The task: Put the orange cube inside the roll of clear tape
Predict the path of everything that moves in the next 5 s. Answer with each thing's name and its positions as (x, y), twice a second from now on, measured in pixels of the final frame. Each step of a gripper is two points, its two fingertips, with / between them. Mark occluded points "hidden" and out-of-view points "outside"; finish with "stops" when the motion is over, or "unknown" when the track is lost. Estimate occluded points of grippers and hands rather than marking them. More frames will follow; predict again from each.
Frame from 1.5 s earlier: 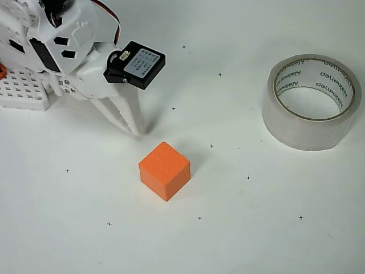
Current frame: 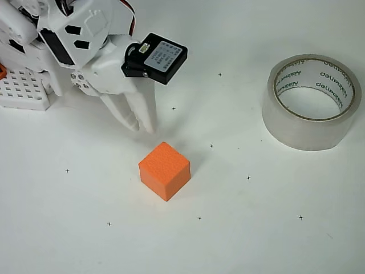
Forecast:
orange cube: (165, 171) (165, 171) (165, 171) (165, 171) (165, 171) (166, 172) (168, 174) (190, 153) (218, 127) (253, 97) (287, 72)
white robot gripper: (136, 131)/(152, 133) (135, 135)/(165, 138) (136, 146)/(176, 150) (142, 156)/(186, 162) (136, 161)/(187, 167) (139, 167)/(189, 175) (144, 173)/(191, 182) (166, 155)/(213, 159) (193, 131)/(240, 129) (229, 102)/(275, 95) (265, 78)/(309, 67)

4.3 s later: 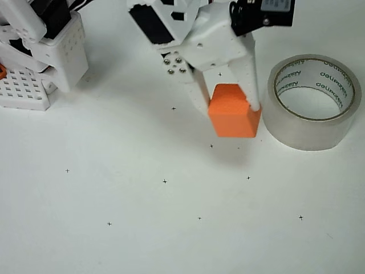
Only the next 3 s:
orange cube: (234, 111) (282, 76) (294, 65) (304, 60) (305, 76) (306, 93) (307, 103)
white robot gripper: (209, 116)/(256, 111) (259, 81)/(305, 72) (273, 75)/(317, 61) (284, 71)/(327, 51) (284, 74)/(330, 51) (283, 77)/(334, 50) (283, 78)/(336, 50)

